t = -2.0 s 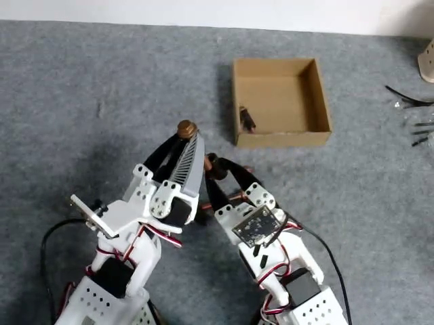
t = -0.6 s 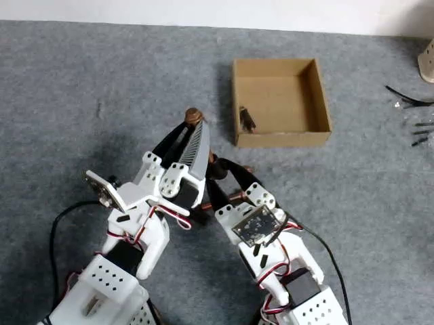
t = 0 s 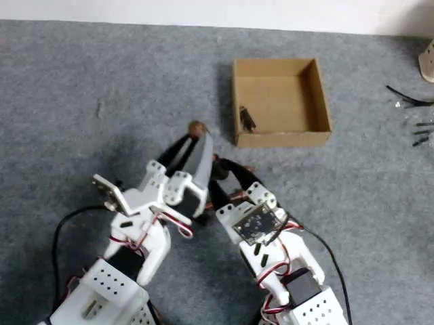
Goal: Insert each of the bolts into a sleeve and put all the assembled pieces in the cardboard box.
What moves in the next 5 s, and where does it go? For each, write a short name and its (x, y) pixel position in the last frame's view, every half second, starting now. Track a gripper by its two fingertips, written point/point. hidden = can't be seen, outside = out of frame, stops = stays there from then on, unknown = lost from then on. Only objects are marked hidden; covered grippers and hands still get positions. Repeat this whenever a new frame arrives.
copper bolt: (206, 148) (221, 159) (236, 163) (252, 156) (262, 157) (262, 156) (274, 121) (281, 113) (287, 115) stops
black sleeve: (219, 168) (227, 169) (237, 165) (252, 156) (262, 157) (261, 156) (274, 116) (282, 107) (289, 108) stops
left gripper: (191, 133)/(206, 129) (204, 141)/(222, 142) (205, 143)/(229, 147) (182, 139)/(202, 140) (165, 151)/(168, 153) (160, 156)/(163, 157) (158, 154)/(161, 155) (158, 154)/(161, 155) (158, 154)/(161, 155) (149, 152)/(152, 153) (126, 148)/(130, 149)
right gripper: (210, 169)/(222, 160) (220, 169)/(233, 161) (230, 164)/(245, 157) (243, 156)/(258, 148) (253, 155)/(268, 149) (254, 155)/(268, 151) (267, 118)/(280, 116) (273, 109)/(289, 109) (276, 110)/(297, 112) (255, 137)/(277, 137) (202, 177)/(220, 169)

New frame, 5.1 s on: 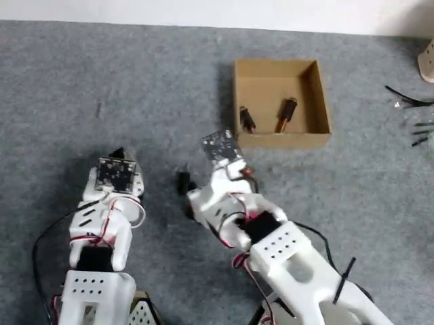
black sleeve: (183, 183) hidden hidden hidden hidden hidden hidden (235, 174) (248, 175) (265, 177) (282, 179)
left gripper: (121, 147)/(125, 148) (112, 150)/(117, 151) (108, 153)/(113, 153) (108, 153)/(113, 154) (108, 153)/(113, 154) (108, 153)/(113, 154) (108, 153)/(113, 154) (125, 153)/(129, 154) (154, 163)/(159, 168) (186, 176)/(192, 186) (218, 189)/(225, 204)
right gripper: (191, 185)/(207, 176) (177, 184)/(196, 177) (171, 184)/(190, 180) (176, 184)/(191, 181) (177, 184)/(191, 181) (178, 184)/(191, 181) (185, 179)/(198, 175) (219, 177)/(234, 171) (241, 177)/(256, 172) (257, 178)/(273, 174) (274, 179)/(290, 176)

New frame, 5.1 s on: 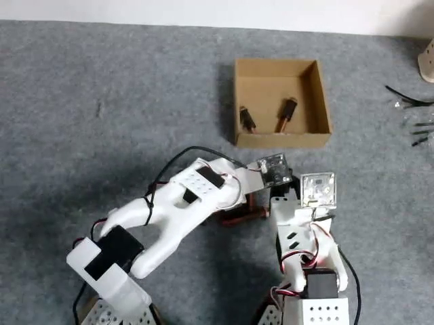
copper bolt: (224, 200) hidden hidden hidden (201, 138) (208, 142) (215, 146) (211, 147) (206, 147) stops
black sleeve: (285, 179) (285, 179) (280, 172) (274, 164) (265, 160) (242, 168) (218, 175) (219, 174) (220, 173) (221, 174) (219, 177)
left gripper: (224, 192)/(231, 208) (226, 194)/(229, 203) (218, 171)/(223, 179) (209, 148)/(217, 154) (203, 130)/(213, 135) (203, 134)/(216, 138) (203, 139)/(218, 140) (199, 139)/(214, 140) (195, 139)/(209, 139) stops
right gripper: (277, 179)/(293, 177) (277, 179)/(293, 177) (272, 171)/(287, 169) (266, 164)/(282, 161) (257, 159)/(272, 156) (234, 168)/(248, 161) (210, 176)/(223, 167) (211, 174)/(223, 166) (212, 173)/(224, 164) (212, 174)/(224, 165) (211, 176)/(223, 168)

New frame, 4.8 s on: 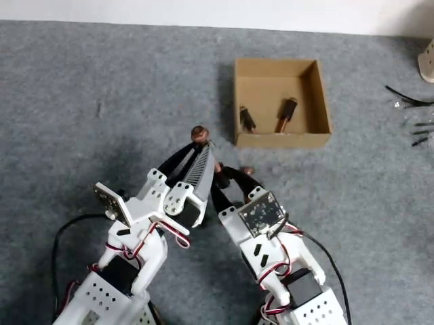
copper bolt: (208, 150) (205, 150) (212, 160) (224, 169) (246, 166) (269, 163) (285, 167) (289, 147) (279, 112) (282, 113) (277, 123)
black sleeve: (221, 176) (217, 177) (221, 177) (225, 174) (245, 166) (268, 164) (285, 168) (289, 147) (279, 108) (282, 109) (275, 120)
left gripper: (197, 141)/(210, 142) (194, 141)/(207, 142) (202, 151)/(214, 153) (205, 157)/(237, 170) (191, 153)/(218, 162) (171, 152)/(185, 154) (157, 158)/(160, 159) (156, 154)/(159, 155) stops
right gripper: (212, 175)/(224, 167) (208, 177)/(220, 169) (213, 176)/(227, 168) (217, 174)/(230, 166) (237, 164)/(251, 157) (260, 160)/(275, 155) (277, 165)/(293, 161) (280, 145)/(296, 142) (273, 109)/(287, 108) (275, 110)/(289, 111) (272, 114)/(292, 116)

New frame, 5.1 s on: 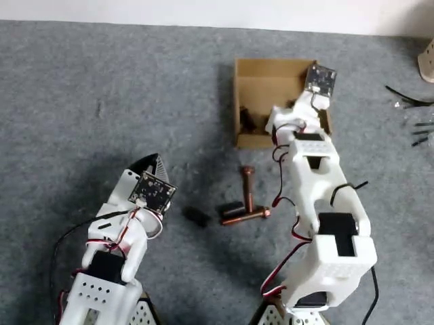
left gripper: (156, 154)/(159, 155) (156, 154)/(159, 155) (144, 151)/(148, 153) stops
right gripper: (271, 115)/(292, 117) (260, 160)/(281, 158) (236, 208)/(250, 197) (231, 219)/(242, 205) (231, 221)/(241, 206) (230, 220)/(240, 205) (229, 217)/(238, 202) (228, 213)/(237, 200) (229, 214)/(237, 202) (229, 214)/(237, 202) (233, 213)/(242, 201)

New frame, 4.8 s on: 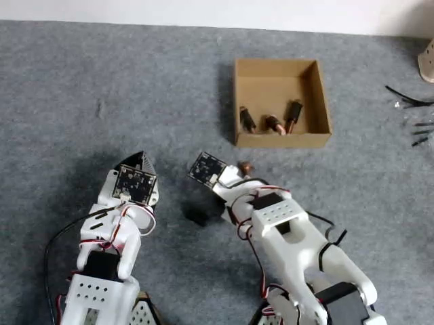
black sleeve: hidden hidden (263, 207) (307, 216) (307, 217) hidden hidden (304, 216) (303, 192) (298, 171) (303, 158)
left gripper: (142, 151)/(145, 152) (142, 151)/(145, 152) (142, 151)/(145, 152) (142, 151)/(145, 152) (142, 151)/(145, 152) (142, 151)/(145, 152) (142, 151)/(145, 152) (142, 151)/(145, 152) (142, 151)/(145, 152) (144, 151)/(147, 152) (153, 150)/(157, 151)
right gripper: (229, 213)/(237, 201) (239, 212)/(250, 201) (259, 213)/(271, 205) (300, 219)/(315, 219) (300, 219)/(316, 218) (300, 218)/(316, 217) (300, 220)/(315, 218) (297, 217)/(312, 215) (295, 193)/(310, 191) (290, 170)/(305, 168) (295, 154)/(311, 155)

